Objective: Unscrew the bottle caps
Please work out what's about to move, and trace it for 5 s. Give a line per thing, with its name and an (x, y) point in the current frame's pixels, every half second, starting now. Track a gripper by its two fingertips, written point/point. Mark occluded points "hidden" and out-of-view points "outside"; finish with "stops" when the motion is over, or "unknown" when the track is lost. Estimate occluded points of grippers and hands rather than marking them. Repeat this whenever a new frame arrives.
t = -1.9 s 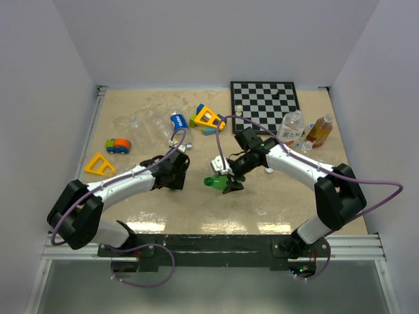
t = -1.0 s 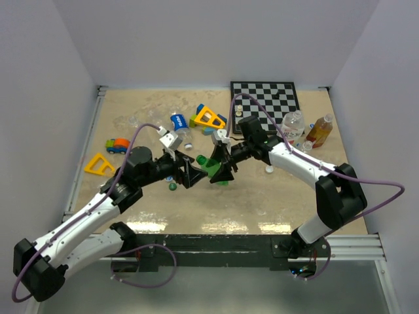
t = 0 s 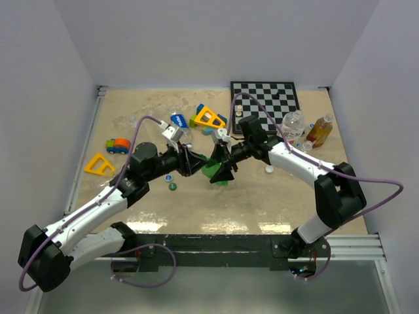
green plastic bottle: (213, 169) (197, 167) (170, 160) (161, 148) (157, 147) (155, 150) stops
robot's left gripper: (203, 157)/(208, 161) (185, 157)/(191, 160) (163, 148)/(171, 151) (155, 137)/(163, 140) (150, 132)/(158, 133) (148, 137)/(156, 138) (143, 138)/(158, 139) (136, 136)/(156, 137) (118, 141)/(145, 142) (112, 145)/(139, 144) (112, 145)/(139, 144)
robot's right gripper: (209, 181)/(205, 168) (212, 182)/(208, 162) (217, 169)/(218, 146) (218, 167)/(219, 145) (218, 168)/(219, 145) (218, 168)/(219, 146) (218, 168)/(219, 146) (218, 169)/(219, 147) (190, 146)/(200, 129) (175, 132)/(191, 125) (176, 136)/(192, 129)

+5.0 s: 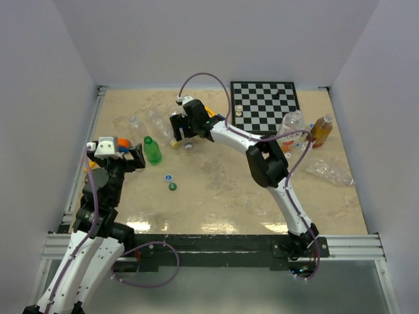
clear Pepsi bottle with blue label: (181, 128) (181, 126) (187, 122) (200, 112) (221, 131) (235, 165) (226, 179) (218, 180) (211, 183) (202, 173) (198, 164)
robot's left gripper: (112, 145)/(139, 144) (112, 145)/(139, 144) (113, 145)/(140, 144) (123, 142)/(149, 145) (148, 128)/(168, 138) (187, 143)/(196, 155) (219, 163)/(224, 175) (226, 176)/(227, 185) (223, 183)/(224, 185) (203, 172)/(205, 176) (196, 162)/(198, 167)
robot's right gripper: (176, 136)/(192, 129) (178, 137)/(192, 131) (177, 135)/(189, 130) (180, 112)/(192, 103) (243, 155)/(248, 138) (262, 179)/(257, 162) (245, 182)/(236, 167) (239, 180)/(231, 165) (237, 185)/(229, 168) (239, 156)/(246, 126) (216, 160)/(220, 142)

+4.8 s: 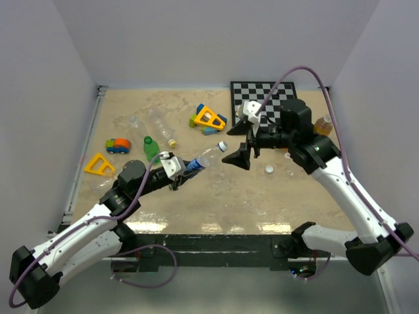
clear Pepsi bottle with blue label: (198, 164) (197, 164) (197, 164) (196, 163) (196, 166) (198, 172) (201, 178) stops
robot's left gripper: (197, 164)/(199, 168) (195, 163)/(197, 167) (195, 164)/(197, 168) (194, 163)/(196, 167) (192, 163)/(194, 168) (194, 170)/(195, 175) (199, 177)/(199, 182) stops
robot's right gripper: (223, 158)/(228, 133) (221, 149)/(225, 133) (221, 148)/(224, 137) (219, 151)/(220, 142) (219, 156)/(219, 151) (228, 170)/(226, 162) (231, 171)/(231, 171) (233, 179)/(227, 162) (226, 174)/(228, 158) (226, 173)/(227, 163) (228, 175)/(227, 168)

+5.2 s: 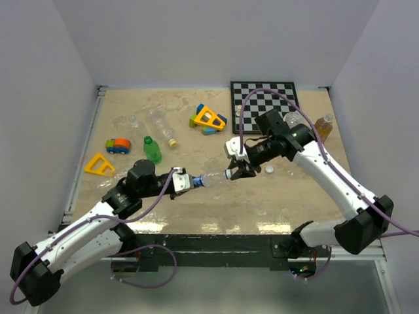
clear Pepsi bottle with blue label: (202, 181) (204, 177) (205, 178) (205, 177) (205, 177) (205, 179) (208, 178) (209, 177) (207, 175) (204, 173) (201, 171)
robot's left gripper: (198, 180)/(199, 184) (202, 177)/(203, 182) (202, 178)/(203, 182) (202, 177)/(203, 182) (202, 178)/(203, 182) (203, 178)/(204, 182) (207, 183)/(207, 187) (211, 175)/(211, 179) (202, 172)/(203, 177) stops
robot's right gripper: (231, 178)/(228, 170) (235, 173)/(232, 165) (228, 181)/(225, 167) (236, 178)/(233, 163) (235, 179)/(231, 164) (232, 171)/(231, 167) (235, 177)/(232, 171) (232, 181)/(227, 158) (227, 160)/(233, 145) (224, 160)/(228, 153) (227, 163)/(228, 158)

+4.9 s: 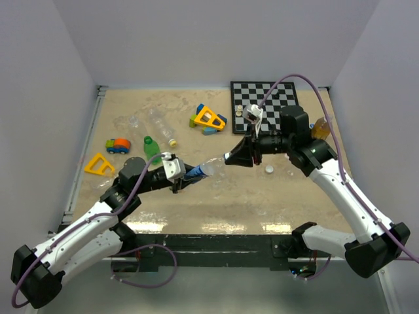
robot's left gripper: (201, 170)/(202, 175) (204, 178)/(205, 182) (207, 172)/(207, 176) (203, 169)/(204, 174) (202, 169)/(203, 173) (202, 174)/(203, 178) (203, 172)/(203, 176) (202, 169)/(203, 174) (201, 169)/(202, 174) (204, 174)/(204, 179) (203, 173)/(203, 178)
robot's right gripper: (226, 161)/(227, 157) (231, 174)/(229, 167) (232, 186)/(225, 162) (226, 165)/(232, 150) (225, 162)/(228, 155) (231, 173)/(228, 164) (231, 179)/(224, 159) (230, 167)/(235, 150) (228, 163)/(229, 159) (234, 171)/(231, 164) (237, 177)/(235, 147)

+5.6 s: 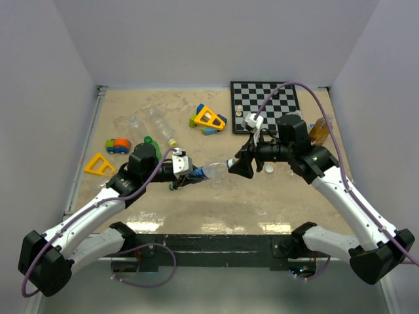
clear Pepsi bottle with blue label: (204, 172) (204, 172) (204, 172) (204, 173) (204, 173) (205, 174) (205, 175) (204, 171) (202, 168) (200, 165) (200, 164)
robot's left gripper: (202, 172)/(203, 177) (202, 172)/(203, 177) (201, 173)/(202, 178) (201, 175)/(202, 179) (202, 174)/(202, 178) (202, 175)/(203, 179) (203, 175)/(203, 180) (202, 173)/(203, 178) (198, 169)/(200, 173) (197, 165)/(198, 170) (196, 164)/(197, 168)
robot's right gripper: (229, 169)/(235, 156) (231, 168)/(236, 156) (232, 163)/(233, 163) (233, 171)/(230, 158) (233, 177)/(231, 160) (232, 170)/(231, 165) (233, 176)/(228, 159) (243, 179)/(242, 152) (240, 177)/(241, 152) (240, 174)/(240, 151) (240, 165)/(242, 145)

